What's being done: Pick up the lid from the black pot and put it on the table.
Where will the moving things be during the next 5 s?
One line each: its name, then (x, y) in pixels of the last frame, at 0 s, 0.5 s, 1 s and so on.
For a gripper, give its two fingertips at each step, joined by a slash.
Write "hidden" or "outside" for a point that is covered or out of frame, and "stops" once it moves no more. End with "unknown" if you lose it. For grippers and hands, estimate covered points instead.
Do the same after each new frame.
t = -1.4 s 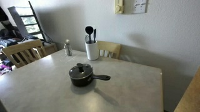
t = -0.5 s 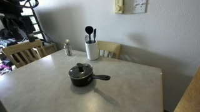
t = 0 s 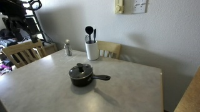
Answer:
gripper: (36, 42)/(22, 41) (57, 42)/(44, 44) (73, 45)/(60, 45) (75, 43)/(61, 46) (84, 45)/(70, 50) (83, 52)/(70, 56) (86, 54)/(74, 59) (91, 61)/(79, 67) (87, 57)/(75, 61) (86, 63)/(74, 67) (85, 65)/(75, 68)

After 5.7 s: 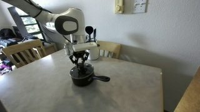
glass lid with black knob: (82, 70) (82, 69) (78, 65) (74, 61) (71, 57) (73, 56) (75, 56) (77, 56) (78, 57) (70, 58) (58, 61)
gripper: (83, 67)/(78, 68) (83, 66)/(78, 67) (78, 59)/(72, 59) (72, 53)/(67, 53) (73, 54)/(68, 54) (74, 54)/(69, 54) (77, 54)/(73, 54) (79, 53)/(75, 54) (80, 54)/(75, 54) (71, 53)/(67, 54) (60, 58)/(56, 58)

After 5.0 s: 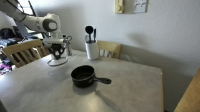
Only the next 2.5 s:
glass lid with black knob: (58, 61) (56, 69) (59, 68) (61, 68) stops
gripper: (60, 58)/(56, 58) (59, 66)/(55, 65) (62, 66)/(58, 66) (64, 64)/(60, 64) (67, 59)/(59, 60) (64, 48)/(54, 49)

